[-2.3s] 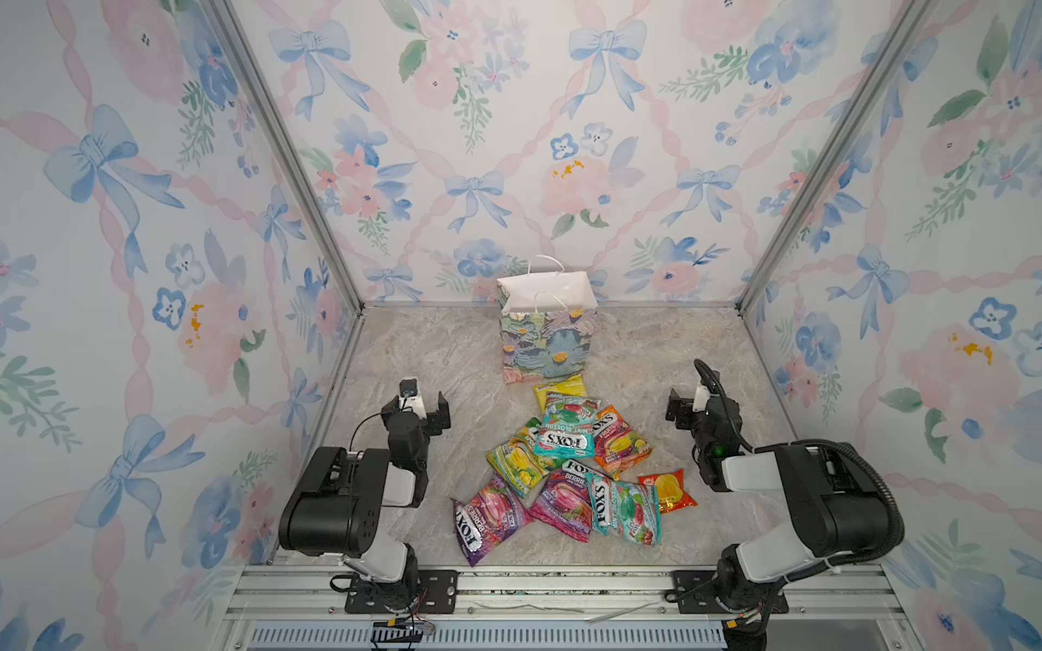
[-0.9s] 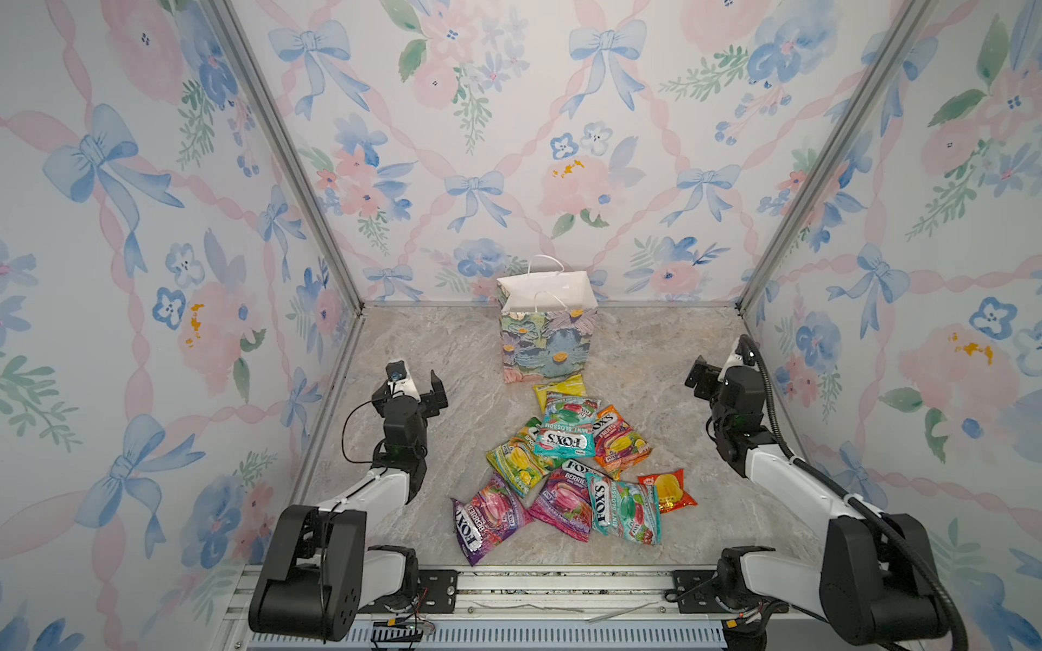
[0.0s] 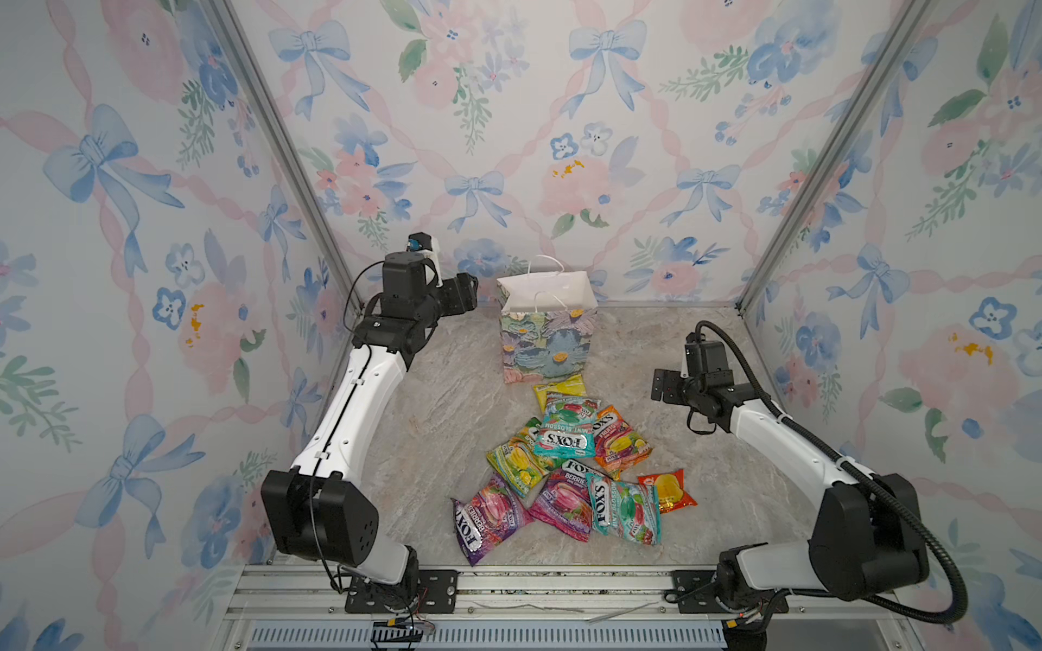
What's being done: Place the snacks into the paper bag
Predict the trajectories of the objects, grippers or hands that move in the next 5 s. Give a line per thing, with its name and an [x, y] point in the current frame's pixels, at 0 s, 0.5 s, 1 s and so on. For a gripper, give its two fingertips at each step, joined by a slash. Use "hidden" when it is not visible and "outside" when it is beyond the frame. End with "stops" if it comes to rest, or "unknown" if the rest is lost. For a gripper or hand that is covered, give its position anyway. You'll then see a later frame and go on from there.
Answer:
floral paper bag: [547, 325] [547, 325] [546, 325] [542, 325] [522, 332] [487, 356] [483, 359] [482, 360] [484, 359] [488, 357] [493, 357]
left gripper: [477, 280]/[477, 299] [513, 282]/[513, 298] [518, 289]/[517, 301] [510, 297]/[510, 303] [496, 311]/[496, 317] [471, 348]/[471, 355] [458, 331]/[459, 344] [462, 321]/[462, 337] [463, 324]/[463, 335] stops
right gripper: [653, 392]/[659, 373] [647, 395]/[652, 376] [645, 395]/[650, 376] [644, 395]/[648, 376] [635, 395]/[639, 377] [620, 392]/[627, 376] [617, 384]/[626, 368] [615, 381]/[627, 365] [616, 381]/[628, 365] [609, 389]/[621, 374] [591, 408]/[602, 393]

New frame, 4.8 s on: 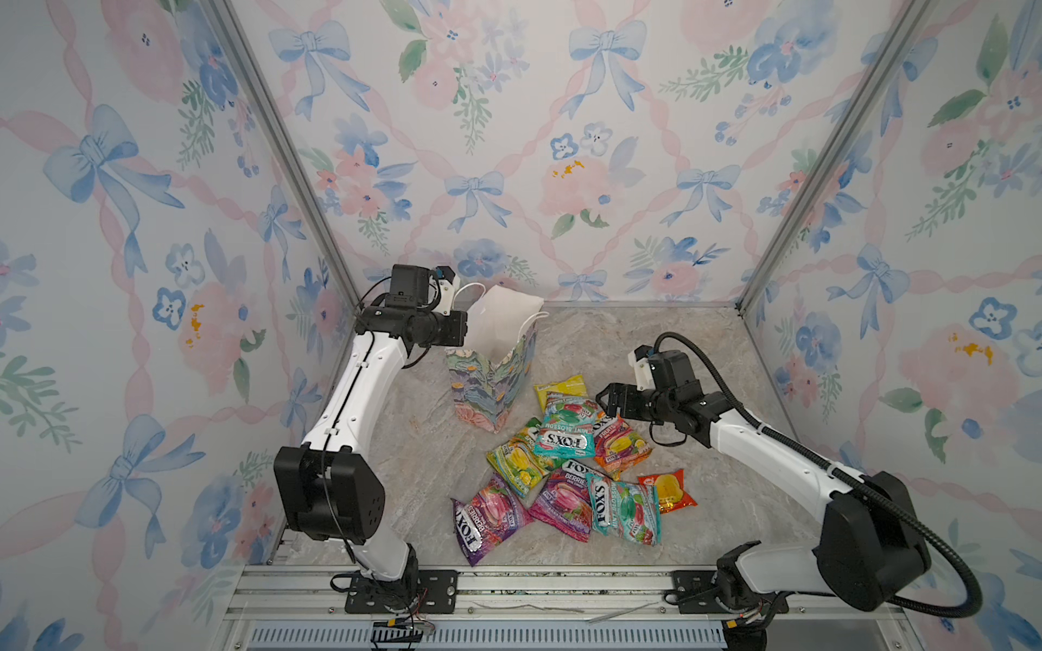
teal Fox's candy packet: [568, 426] [568, 426] [568, 426] [571, 422] [585, 388] [599, 330] [570, 293] [545, 267] [535, 282] [525, 297] [515, 308]
left gripper: [467, 327]/[467, 334] [467, 329]/[467, 335] [477, 330]/[475, 337] [487, 332]/[485, 339] [483, 334]/[481, 340] stops
right gripper: [597, 402]/[609, 387] [581, 417]/[593, 400] [576, 426]/[583, 417] [581, 422]/[584, 417] [596, 391]/[599, 385] [611, 340]/[612, 335] [582, 305]/[583, 299] [556, 280]/[558, 273] [546, 294]/[548, 287] [536, 308]/[538, 302] [525, 316]/[527, 309]

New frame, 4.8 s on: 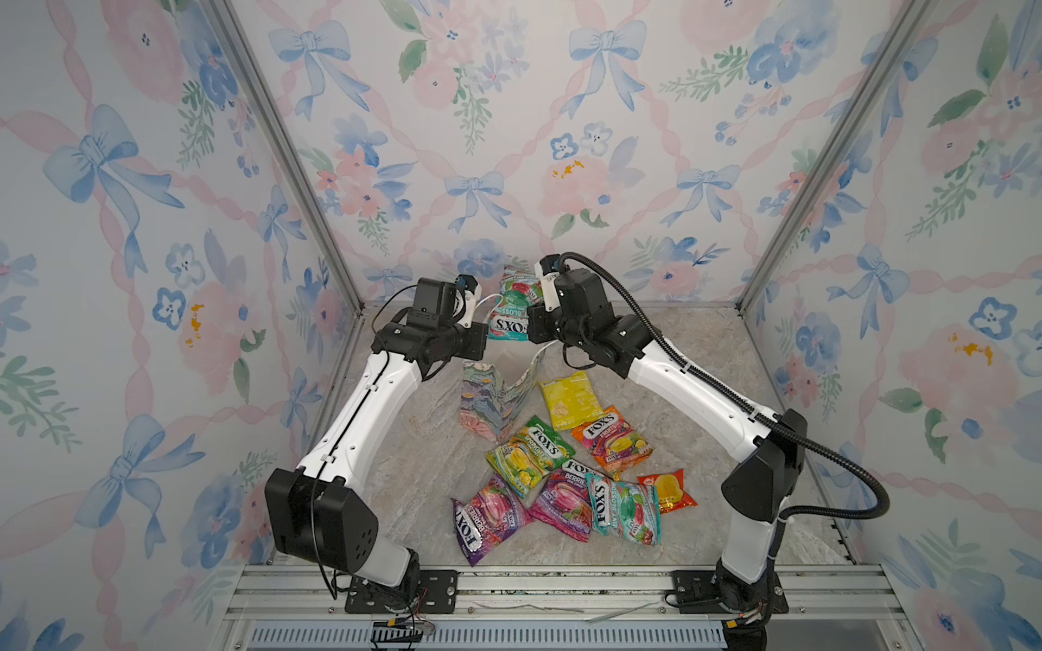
teal Fox's candy packet: [518, 304] [514, 313] [515, 326] [513, 337] hidden hidden hidden hidden hidden hidden hidden
teal Fox's candy packet: [624, 508] [624, 508] [624, 508] [624, 508] [624, 508] [624, 508] [624, 508] [622, 507] [620, 506] [611, 485] [593, 462]
right gripper: [527, 314]/[529, 308] [524, 320]/[525, 313] [527, 332]/[528, 327] [524, 342]/[524, 333] [532, 332]/[523, 308] [591, 390]/[582, 364] [630, 472]/[634, 451] [639, 507]/[647, 493] [638, 514]/[641, 509] [629, 485]/[632, 480] [612, 458]/[614, 453]

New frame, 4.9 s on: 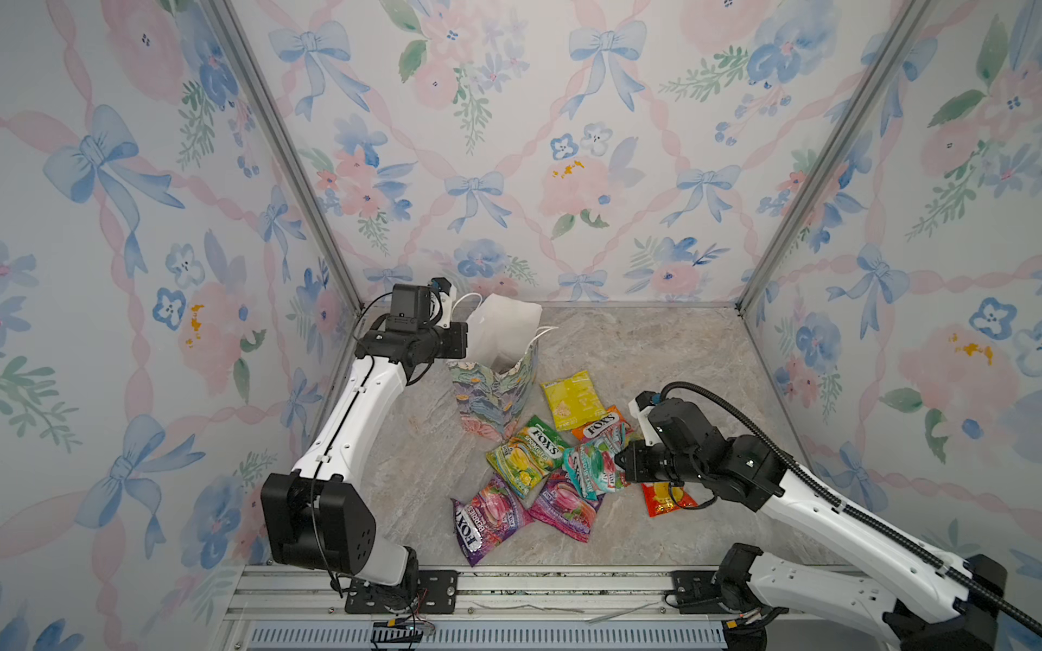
teal Fox's candy packet: [596, 464] [576, 453] [555, 443] [560, 439] [560, 439] [558, 439] [557, 438] [555, 438] [551, 436] [554, 428] [581, 384]
right gripper: [615, 461]/[617, 456] [590, 441]/[593, 437] [565, 422]/[568, 418] [573, 404]/[587, 386] [577, 434]/[594, 418] [568, 432]/[586, 415] [562, 436]/[578, 420] [562, 438]/[575, 426] [563, 436]/[569, 430] [568, 418]/[571, 413] [591, 384]/[593, 379]

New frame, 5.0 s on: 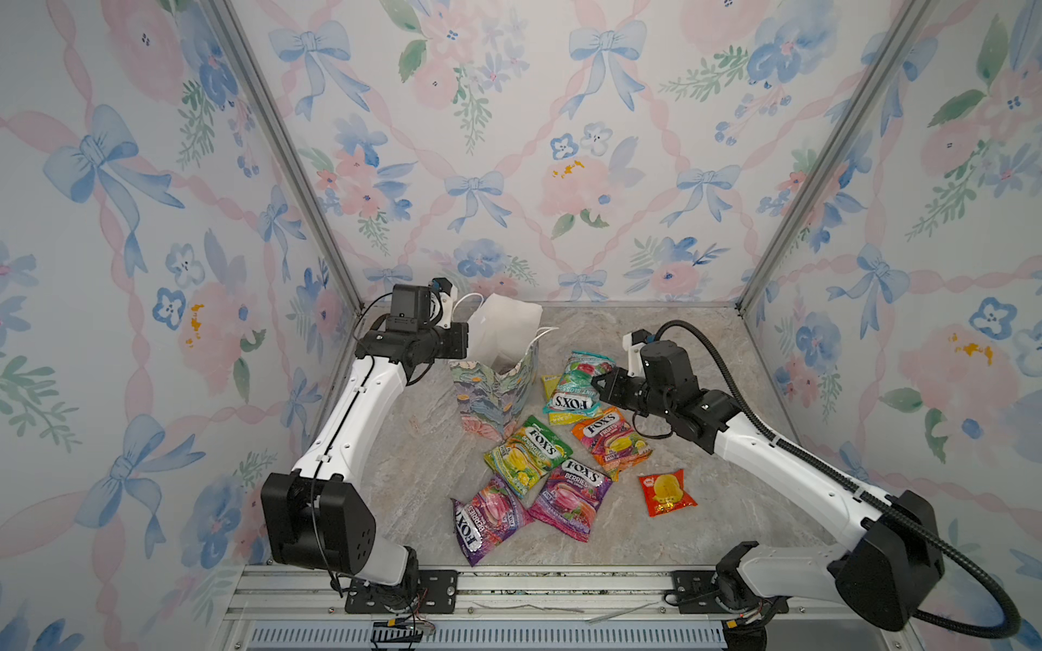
teal Fox's candy packet: [581, 384] [597, 312] [587, 269] [538, 274] [519, 308] [507, 329] [503, 337] [509, 359] stops
right gripper: [591, 384]/[593, 379] [611, 316]/[612, 311] [599, 274]/[601, 269] [549, 275]/[550, 269] [526, 306]/[528, 301] [515, 325]/[517, 321] [511, 334]/[513, 329] [514, 344]/[499, 322] [528, 336]/[508, 308] [582, 364]/[565, 334] [608, 446]/[598, 419]

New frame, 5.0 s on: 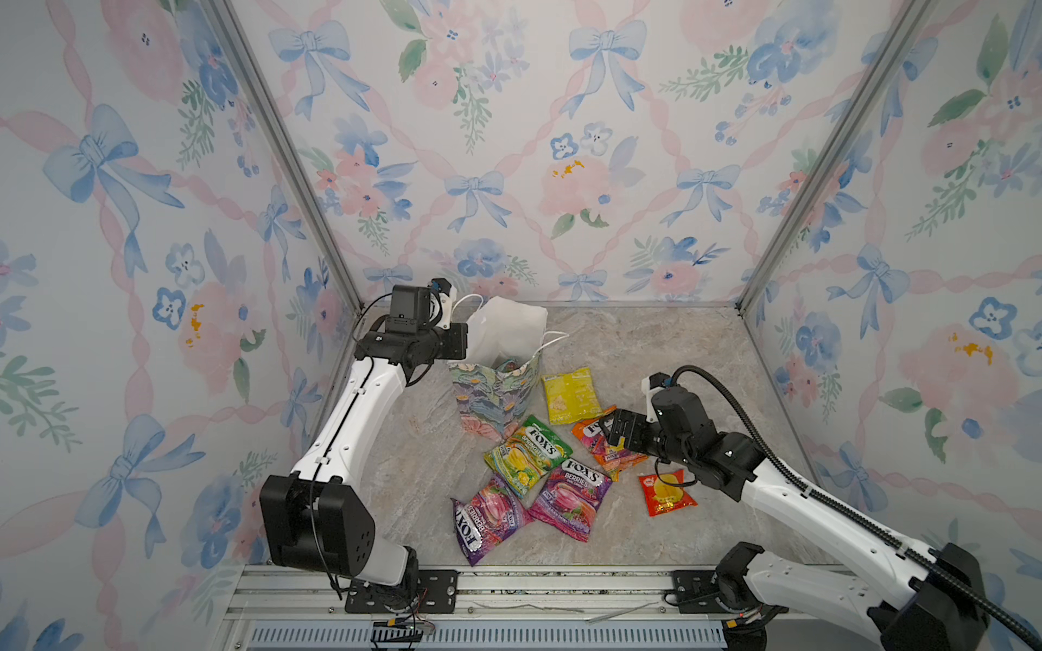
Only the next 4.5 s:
pink-purple Fox's candy packet: [570, 496] [570, 496] [570, 496] [567, 495] [564, 493] [565, 488] [579, 468] [592, 427] [602, 382] [604, 334]
right gripper: [609, 444]/[597, 417] [599, 475]/[603, 451] [590, 496]/[604, 474] [580, 493]/[594, 474] [578, 490]/[587, 479] [583, 482]/[586, 478] [588, 465]/[591, 462] [597, 424]/[600, 421] [608, 377]/[610, 373] [611, 328]/[613, 323]

